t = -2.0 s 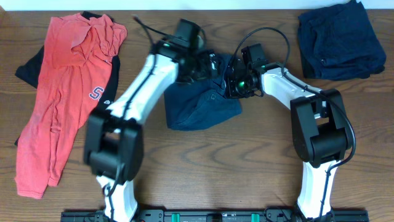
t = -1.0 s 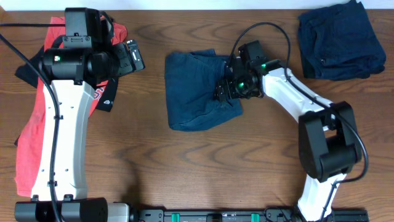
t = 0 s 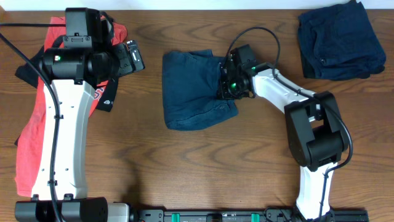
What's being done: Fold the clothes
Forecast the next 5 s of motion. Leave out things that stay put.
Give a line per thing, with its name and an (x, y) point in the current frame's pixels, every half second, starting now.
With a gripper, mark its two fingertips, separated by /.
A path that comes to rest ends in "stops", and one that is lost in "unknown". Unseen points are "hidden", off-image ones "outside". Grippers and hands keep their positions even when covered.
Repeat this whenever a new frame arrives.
folded navy shorts: (198, 91) (222, 70) (265, 33) (321, 10) (335, 18) (336, 34) (337, 37) (337, 38) (337, 40) stops
robot's right gripper: (220, 93)/(220, 93) (240, 57)/(241, 57) (276, 17)/(277, 17) outside outside (347, 28)/(347, 29) (332, 49)/(351, 66) outside (335, 24)/(366, 25) (330, 41)/(358, 43) (340, 34)/(370, 37)

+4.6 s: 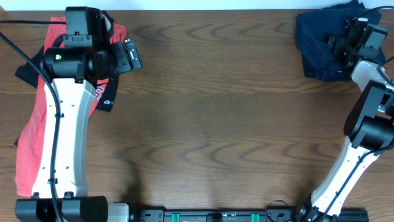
robot's left gripper: (105, 61)/(138, 52) (105, 60)/(138, 52) (105, 60)/(138, 52) (105, 60)/(138, 52) (105, 60)/(138, 52) (104, 60)/(138, 52) (104, 60)/(138, 52) (104, 60)/(138, 52) (104, 60)/(138, 52) (104, 60)/(138, 52) (95, 47)/(131, 39)
robot's right gripper: (330, 40)/(358, 42) (348, 25)/(380, 28) (311, 12)/(345, 8) (277, 15)/(306, 13) (286, 20)/(320, 22) (295, 79)/(333, 78) (286, 118)/(319, 116) (284, 124)/(316, 122) stops

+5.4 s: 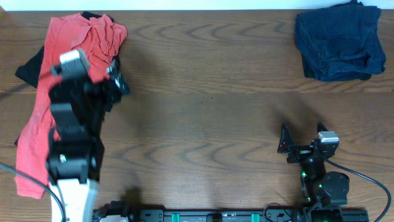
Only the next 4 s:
robot's left gripper: (83, 73)/(119, 63) (91, 114)/(125, 107) (90, 123)/(123, 117) (93, 126)/(125, 119) (97, 129)/(128, 122) stops

